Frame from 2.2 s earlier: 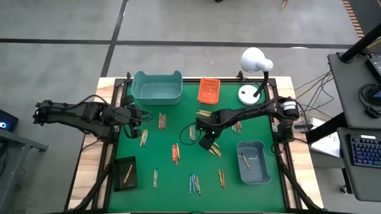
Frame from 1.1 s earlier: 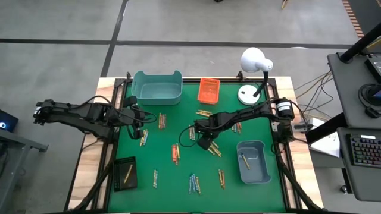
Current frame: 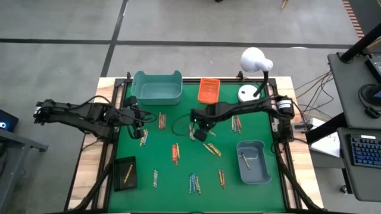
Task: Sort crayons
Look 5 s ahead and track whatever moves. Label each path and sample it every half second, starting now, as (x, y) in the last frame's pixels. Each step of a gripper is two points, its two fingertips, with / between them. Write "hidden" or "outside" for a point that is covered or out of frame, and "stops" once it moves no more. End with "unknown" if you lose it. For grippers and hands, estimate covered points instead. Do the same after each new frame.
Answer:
yellow crayon: (211, 132) (207, 103) (210, 84) (208, 90) stops
robot's left gripper: (150, 115)/(151, 118) (150, 115)/(151, 118) (151, 114)/(152, 117) (151, 114)/(152, 117) (149, 115)/(151, 118) (152, 122)/(154, 124) (148, 124)/(150, 126) (145, 130)/(147, 132) (144, 131)/(146, 132) (143, 131)/(146, 133) (145, 131)/(150, 134)
robot's right gripper: (202, 127)/(202, 127) (199, 93)/(199, 93) (205, 76)/(205, 75) (203, 78)/(206, 76) (195, 85)/(198, 83) (189, 108)/(190, 106) (204, 121)/(204, 118) (205, 122)/(205, 119) (206, 123)/(206, 121) (204, 122)/(204, 120) (203, 121)/(203, 118)

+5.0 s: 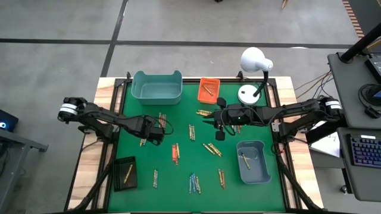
robot's left gripper: (145, 131)/(150, 134) (146, 132)/(151, 135) (146, 133)/(151, 136) (146, 134)/(150, 137) (151, 118)/(155, 122) (144, 103)/(148, 109) (140, 99)/(144, 104) stops
robot's right gripper: (203, 121)/(203, 118) (203, 121)/(203, 118) (204, 121)/(204, 119) (204, 116)/(205, 114) (204, 92)/(204, 91) (208, 82)/(209, 82) (208, 88)/(210, 86) (206, 89)/(208, 87) (207, 91)/(208, 89) stops

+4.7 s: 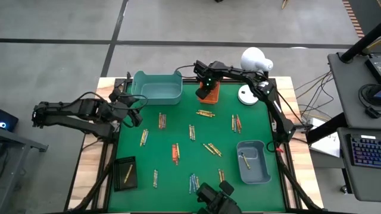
robot's left gripper: (140, 99)/(144, 104) (139, 98)/(144, 103) (139, 98)/(144, 103) (140, 100)/(145, 105) (145, 104)/(149, 110) (147, 105)/(151, 111) (148, 105)/(152, 111) (151, 108)/(154, 114) (155, 108)/(158, 114) (157, 103)/(160, 110) (156, 102)/(159, 108)
robot's right gripper: (207, 92)/(208, 91) (207, 91)/(207, 91) (207, 87)/(207, 87) (214, 96)/(214, 96) (243, 139)/(243, 139) (251, 155)/(251, 155) (246, 156)/(250, 154) (233, 135)/(236, 133) (228, 121)/(231, 119) (228, 115)/(232, 113) (233, 121)/(237, 119)

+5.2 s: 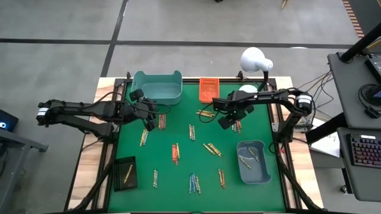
yellow crayon: (233, 122) (233, 122) (233, 122) (229, 122) hidden hidden hidden hidden hidden (223, 121) (223, 121)
robot's right gripper: (234, 122)/(237, 119) (233, 123)/(236, 120) (234, 123)/(237, 121) (231, 123)/(234, 121) (232, 125)/(236, 123) (228, 123)/(232, 121) (231, 124)/(234, 122) (230, 125)/(233, 123) (229, 124)/(233, 122) (230, 123)/(230, 123) (228, 117)/(228, 117)

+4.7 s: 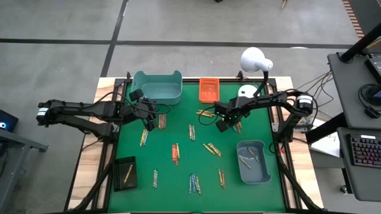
blue crayon: (232, 125) hidden hidden hidden (207, 89) (208, 91) hidden (208, 91) stops
robot's left gripper: (156, 102)/(159, 108) (155, 102)/(158, 108) (151, 101)/(155, 107) (148, 100)/(152, 106) (148, 100)/(152, 106) (148, 101)/(152, 106) (152, 112)/(156, 116) (155, 120)/(159, 124) (148, 125)/(153, 128) (144, 129)/(149, 133) (139, 131)/(144, 134)
robot's right gripper: (230, 123)/(230, 123) (222, 111)/(222, 111) (208, 94)/(208, 94) (206, 86)/(206, 86) (206, 88)/(207, 87) (204, 85)/(207, 82) (201, 98)/(202, 94) (209, 107)/(210, 104) stops

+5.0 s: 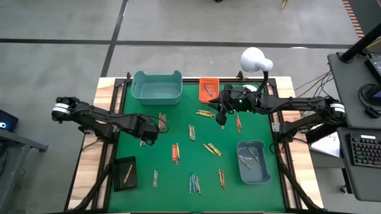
yellow crayon: (145, 136) (145, 136) (145, 136) (145, 136) (149, 138) (155, 140) (159, 141) (163, 142) (166, 143) (168, 144) (169, 144)
blue crayon: (146, 138) (146, 138) (146, 138) (146, 138) (151, 140) (157, 141) (161, 143) (166, 145) (169, 146) stops
robot's left gripper: (139, 131)/(144, 134) (140, 131)/(143, 133) (142, 131)/(144, 132) (140, 131)/(143, 132) (138, 130)/(141, 132) (140, 131)/(144, 134) (139, 132)/(144, 134) (141, 133)/(142, 133) (145, 132)/(145, 132) (135, 151)/(135, 151) (134, 167)/(134, 167)

